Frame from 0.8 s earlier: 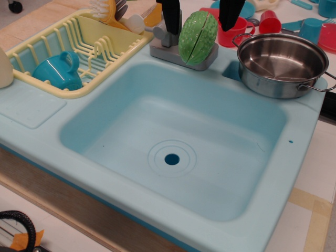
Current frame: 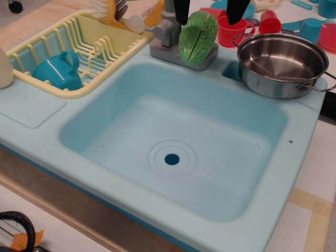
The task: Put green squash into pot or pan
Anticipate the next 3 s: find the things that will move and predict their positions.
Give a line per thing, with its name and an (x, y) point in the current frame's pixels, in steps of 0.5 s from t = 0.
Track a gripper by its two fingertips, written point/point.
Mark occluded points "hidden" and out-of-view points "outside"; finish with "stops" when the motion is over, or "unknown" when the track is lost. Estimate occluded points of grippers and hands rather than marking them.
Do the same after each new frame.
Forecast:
green toy squash: (198, 38) (202, 35) (205, 33) (217, 27) (268, 5) (290, 26) (303, 39)
steel pot with two handles: (282, 65) (282, 65) (282, 65) (288, 66) stops
black robot gripper: (182, 24)/(232, 24) (184, 40)/(229, 39) (186, 55)/(227, 54) (196, 50)/(236, 49) (240, 24)/(287, 23) (263, 47)/(310, 44) (276, 61)/(324, 57)

